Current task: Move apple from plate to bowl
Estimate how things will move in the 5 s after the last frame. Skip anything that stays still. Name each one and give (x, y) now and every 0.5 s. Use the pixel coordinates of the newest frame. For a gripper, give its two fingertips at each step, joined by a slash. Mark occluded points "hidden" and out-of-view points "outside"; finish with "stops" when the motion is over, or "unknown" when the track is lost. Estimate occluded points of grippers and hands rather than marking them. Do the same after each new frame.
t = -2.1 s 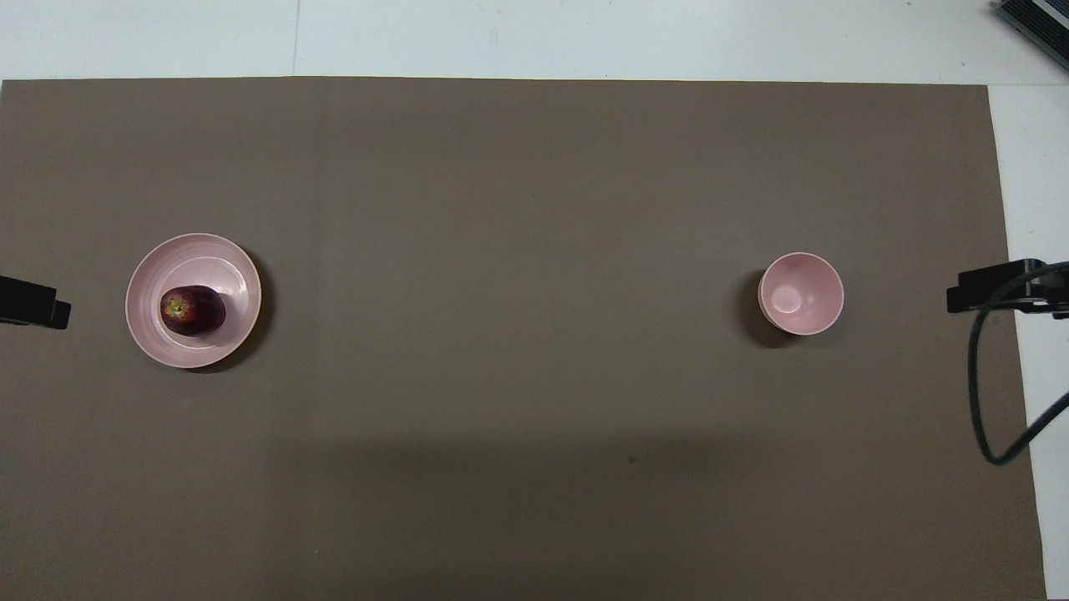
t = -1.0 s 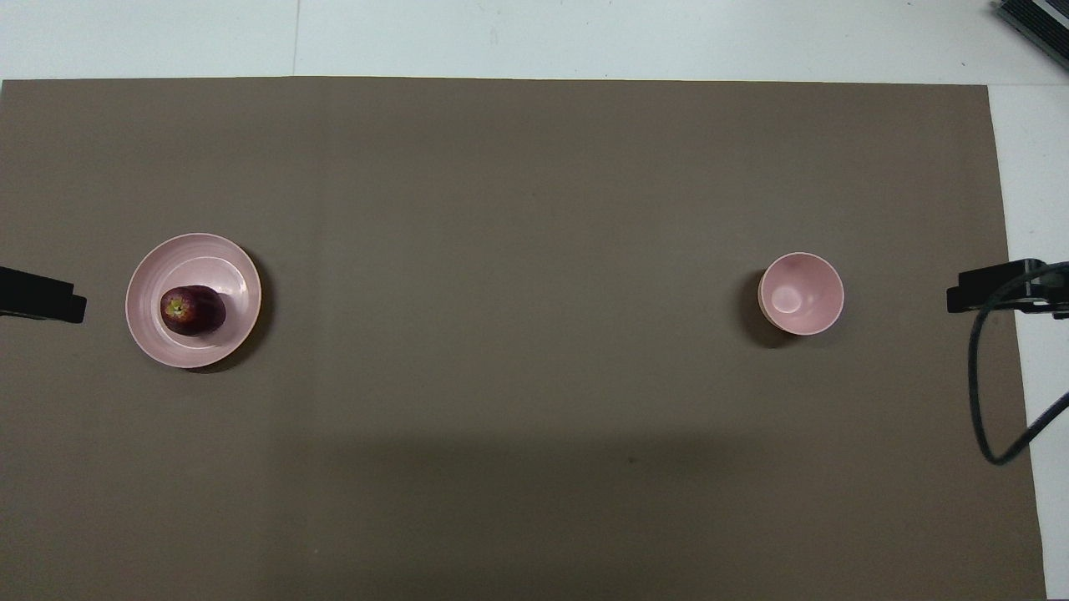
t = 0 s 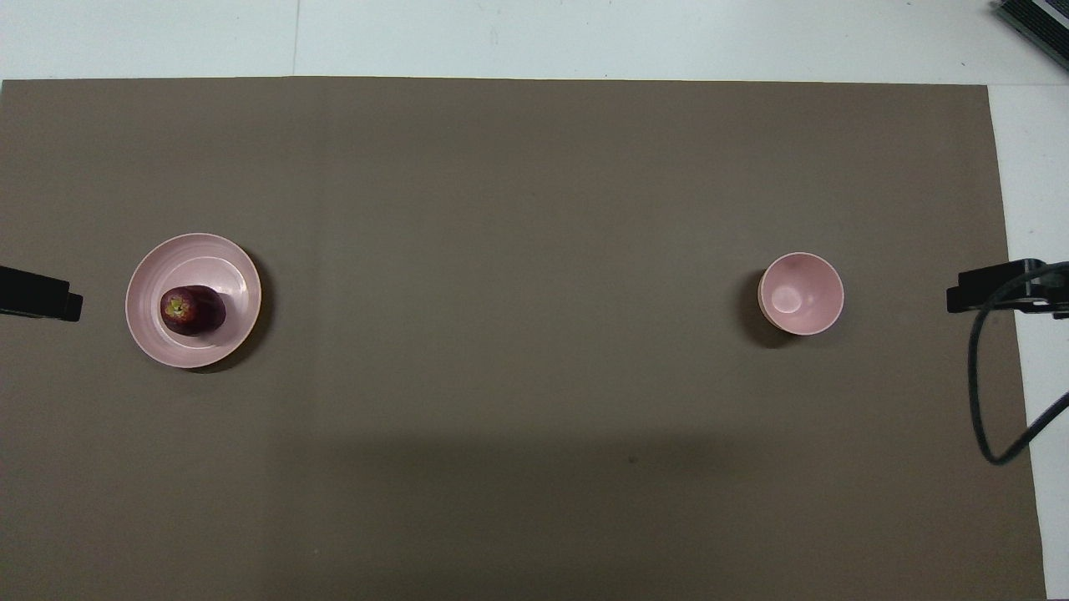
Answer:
dark red apple: (192, 311) (192, 311) (192, 311) (192, 311) (192, 311) (192, 311) (192, 311) (165, 299) (164, 275) (214, 254) (295, 247)
robot's left gripper: (68, 305)/outside (95, 297)/outside (148, 268)/(60, 262) (162, 264)/(85, 263) (202, 272)/(134, 271) (218, 293)/(159, 293) (210, 299)/(167, 299) (187, 297)/(145, 295) (175, 265)/(134, 266) (210, 239)/(175, 241) (299, 233)/(273, 239)
robot's right gripper: (1054, 307)/(955, 301) (1054, 307)/(955, 301) (1054, 307)/(955, 301) (1054, 307)/(955, 301) (1054, 307)/(955, 301) (1054, 307)/(955, 301) (1054, 307)/(955, 301) (1064, 308)/(965, 300) (1055, 305)/(955, 299) (1026, 295)/(932, 289) (977, 284)/(893, 272)

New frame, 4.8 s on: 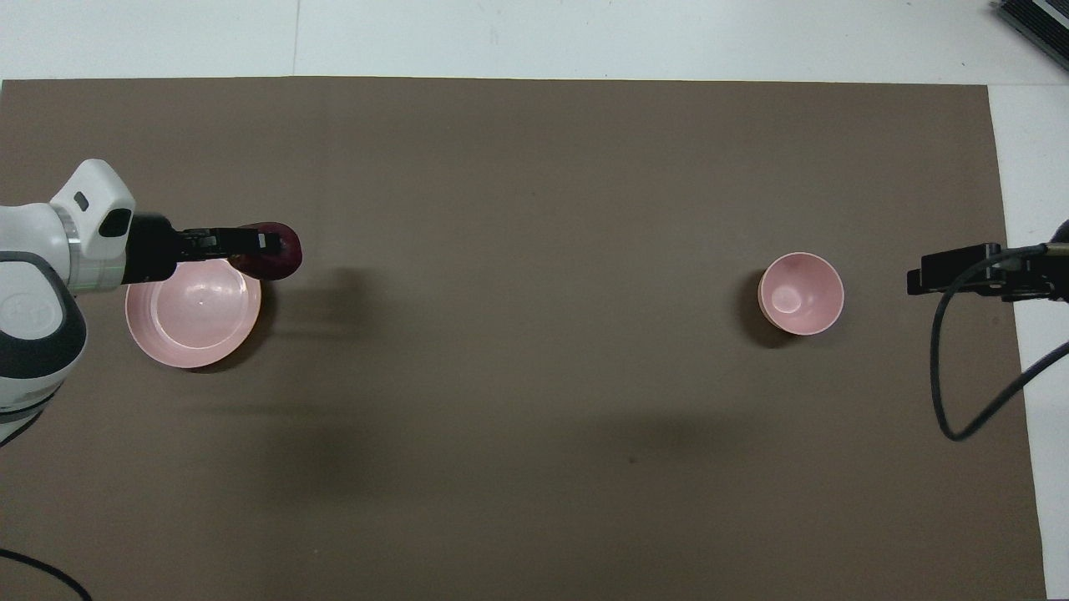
dark red apple: (266, 250) (345, 241) (385, 229) (430, 229) (462, 233) (483, 241) (494, 245) (500, 250) (534, 260) (601, 272) (735, 279)
robot's left gripper: (268, 238)/(238, 242) (346, 225)/(325, 235) (374, 204)/(362, 220) (428, 208)/(412, 221) (467, 214)/(446, 225) (492, 222)/(467, 231) (499, 227)/(474, 237) (499, 224)/(465, 238) (474, 208)/(441, 227) (439, 231)/(387, 233) (376, 276)/(316, 263)
robot's right gripper: (1004, 291)/(915, 283) (897, 275)/(829, 243) (706, 245)/(668, 183) (571, 247)/(560, 165) (510, 256)/(508, 174) (497, 282)/(493, 203) (492, 275)/(488, 213) (500, 279)/(493, 218) (519, 286)/(505, 228) (614, 288)/(585, 242) (750, 281)/(706, 260)

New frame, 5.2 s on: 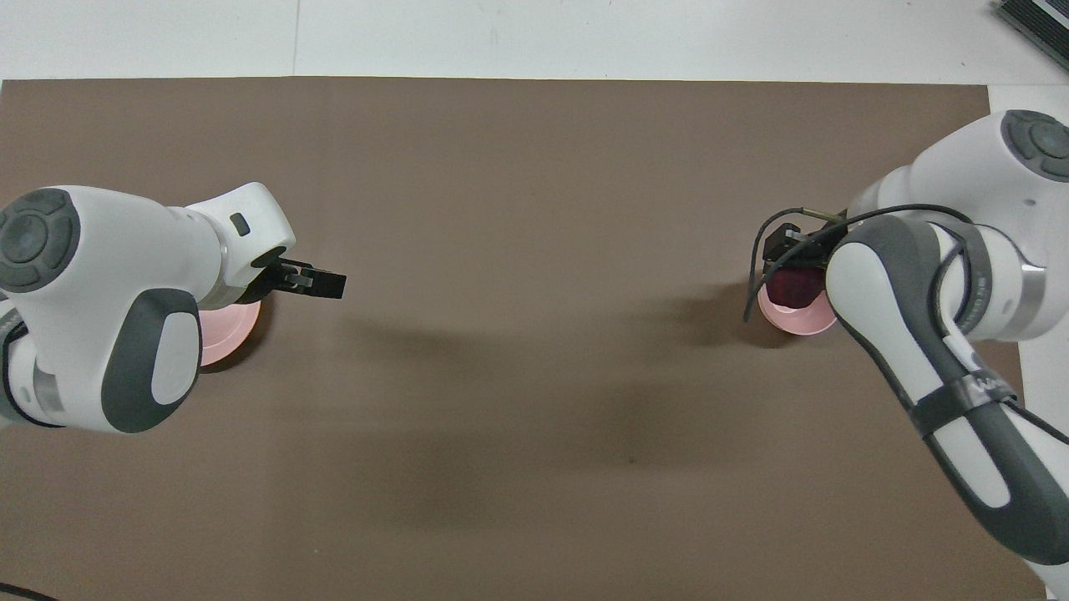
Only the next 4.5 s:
dark red apple: (797, 280) (813, 300) (806, 297) stops
robot's left gripper: (341, 280)/(278, 265) (263, 261)/(191, 248) (181, 249)/(98, 239) (152, 261)/(64, 251) (118, 270)/(24, 260) (86, 271)/outside (62, 279)/outside stops
robot's right gripper: (811, 283)/(765, 268) (835, 300)/(789, 291) (826, 297)/(782, 288) (823, 294)/(778, 285) (840, 280)/(781, 268) (941, 262)/(863, 253) (1040, 289)/(941, 278) (1044, 290)/(944, 284) outside/(978, 303) outside/(975, 304)

